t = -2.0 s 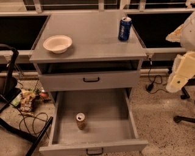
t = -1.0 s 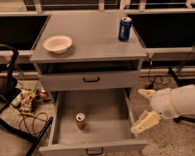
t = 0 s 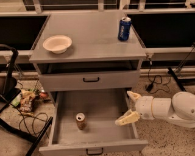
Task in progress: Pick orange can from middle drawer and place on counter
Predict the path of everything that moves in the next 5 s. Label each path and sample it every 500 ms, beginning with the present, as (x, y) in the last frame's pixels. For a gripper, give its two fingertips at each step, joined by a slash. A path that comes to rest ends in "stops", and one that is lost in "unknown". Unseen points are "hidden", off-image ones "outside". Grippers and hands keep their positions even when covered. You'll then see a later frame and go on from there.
orange can: (81, 121) (81, 121) (81, 121) (81, 121) (81, 121) (81, 122) (80, 123) (86, 116) (92, 108) (98, 75) (100, 64)
robot gripper: (116, 123)/(128, 92) (106, 122)/(117, 94) (95, 122)/(104, 96) (86, 126)/(94, 100) (77, 131)/(85, 104) (75, 127)/(79, 110) (74, 126)/(77, 114) (79, 119)/(82, 107) (84, 112)/(87, 100) (90, 75)/(94, 64) (92, 63)/(96, 52)

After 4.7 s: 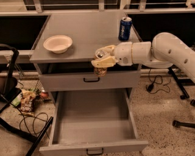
orange can: (101, 63) (100, 58) (98, 40) (96, 23) (94, 5) (91, 5) (86, 20) (84, 25) stops
robot gripper: (92, 62)/(96, 52) (91, 57)/(95, 46) (89, 38)/(92, 29) (86, 20)/(90, 14) (83, 1)/(87, 0) (81, 3)/(85, 2) (77, 12)/(81, 8) (75, 18)/(80, 13) (75, 19)/(80, 13) (75, 20)/(80, 14) (71, 21)/(83, 12)

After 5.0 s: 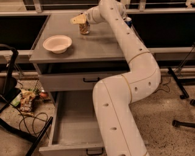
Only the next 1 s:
robot gripper: (71, 21)/(83, 12) (74, 13)/(86, 6) outside

